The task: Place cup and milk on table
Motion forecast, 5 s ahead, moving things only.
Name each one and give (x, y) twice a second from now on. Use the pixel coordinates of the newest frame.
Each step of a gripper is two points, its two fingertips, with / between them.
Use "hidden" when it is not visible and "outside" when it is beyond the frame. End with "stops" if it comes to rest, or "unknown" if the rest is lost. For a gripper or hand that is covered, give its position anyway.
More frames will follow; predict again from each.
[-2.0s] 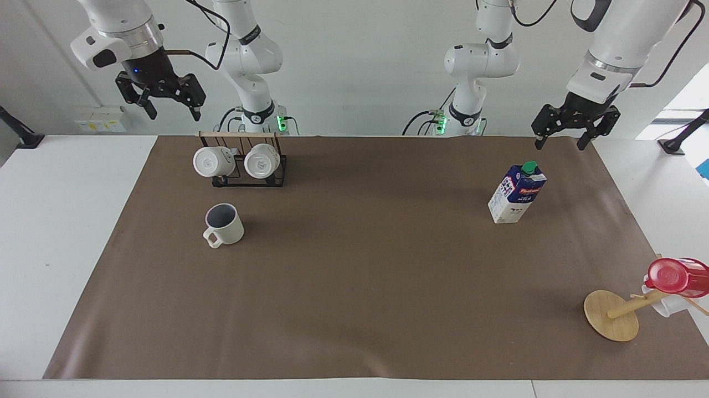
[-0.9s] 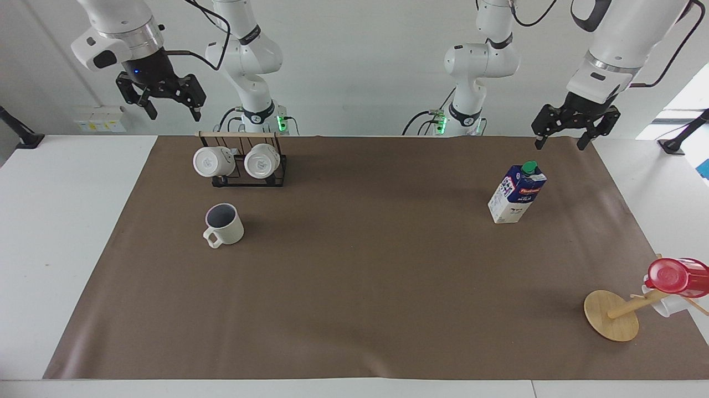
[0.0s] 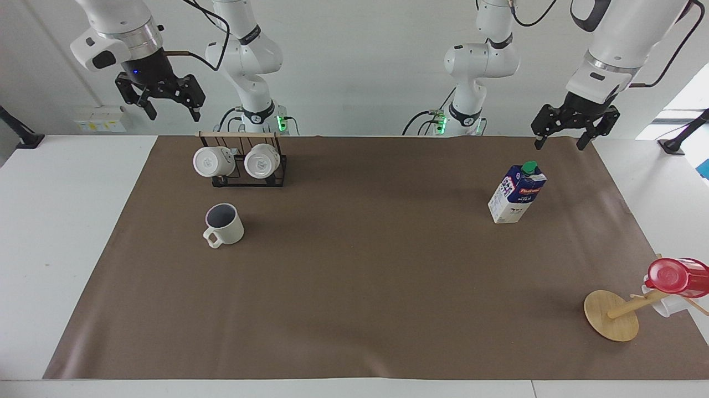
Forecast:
robot's right gripper: (155, 117)/(195, 119) (152, 115)/(193, 117) (149, 115)/(190, 117) (156, 119)/(196, 121) (162, 133)/(201, 135) (190, 166)/(227, 166) (203, 191)/(237, 191) (216, 212)/(249, 211) (224, 219)/(255, 218) (223, 221)/(253, 219) (234, 222)/(243, 222)

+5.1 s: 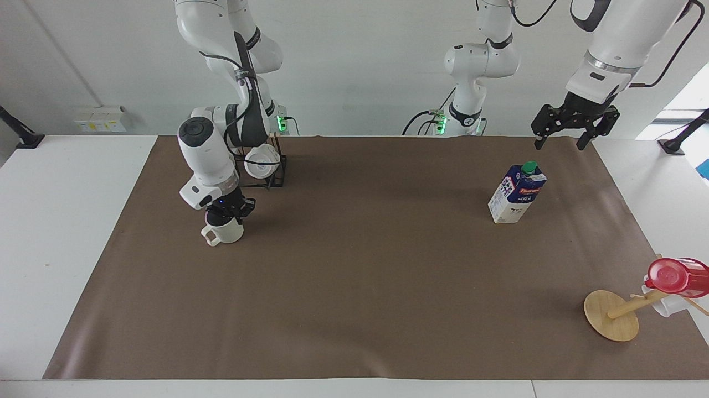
white mug with dark interior: (224, 224) (223, 224) (224, 221) (250, 215) (295, 211) (325, 210) (345, 211) stops
robot's left gripper: (540, 147)/(579, 147) (540, 147)/(579, 147) (540, 146)/(579, 147) (539, 144)/(578, 144) (543, 144)/(581, 144) (540, 144)/(576, 144) (531, 159)/(567, 158) (523, 164)/(557, 164) (516, 166)/(549, 166) (513, 169)/(546, 168) (515, 173)/(547, 173)
robot's right gripper: (237, 222)/(239, 222) (238, 223)/(239, 223) (236, 218)/(237, 218) (268, 211)/(269, 212) (312, 206)/(313, 206) (352, 209)/(354, 209) (358, 211)/(360, 212) (359, 214)/(361, 214) (359, 213)/(360, 213) (359, 213)/(360, 213) (352, 213)/(369, 213)

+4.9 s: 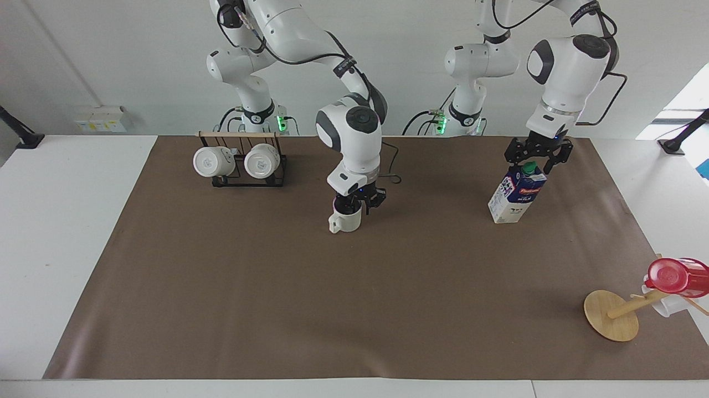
blue and white milk carton: (516, 193) (516, 193) (516, 193) (516, 193) (516, 193) (518, 193) (517, 190) (495, 185) (461, 183) (427, 188) (413, 198)
robot's left gripper: (514, 173)/(546, 173) (514, 176)/(546, 176) (513, 179)/(546, 180) (512, 180)/(545, 181) (513, 180)/(542, 182) (516, 181)/(538, 183) (520, 176)/(540, 177) (495, 170)/(515, 170) (460, 167)/(480, 166) (424, 174)/(443, 173) (406, 186)/(425, 184)
robot's right gripper: (354, 213)/(366, 214) (345, 203)/(377, 204) (312, 184)/(347, 185) (250, 170)/(286, 172) (195, 162)/(231, 166) (176, 156)/(212, 161) (153, 132)/(191, 137) (149, 118)/(187, 124) stops

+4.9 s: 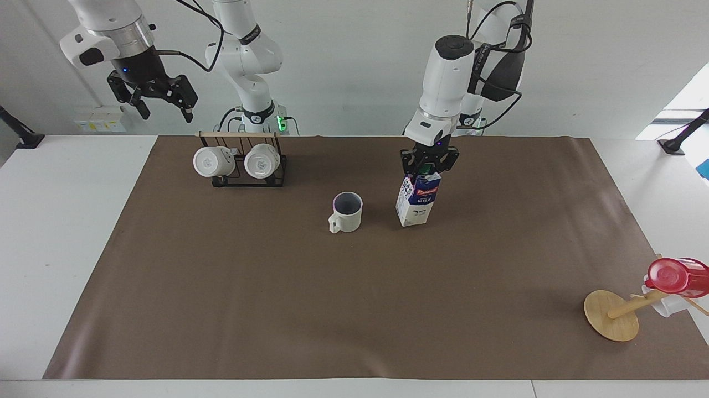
blue and white milk carton: (418, 197) (400, 202) stops
robot's left gripper: (414, 183)/(433, 182) (394, 190)/(412, 188) (392, 193)/(411, 192) (390, 193)/(412, 192) (386, 190)/(418, 190) (385, 184)/(418, 184) (402, 172)/(436, 170) (446, 158)/(483, 157) (497, 149)/(535, 146) (515, 145)/(553, 141) (526, 138)/(563, 135)

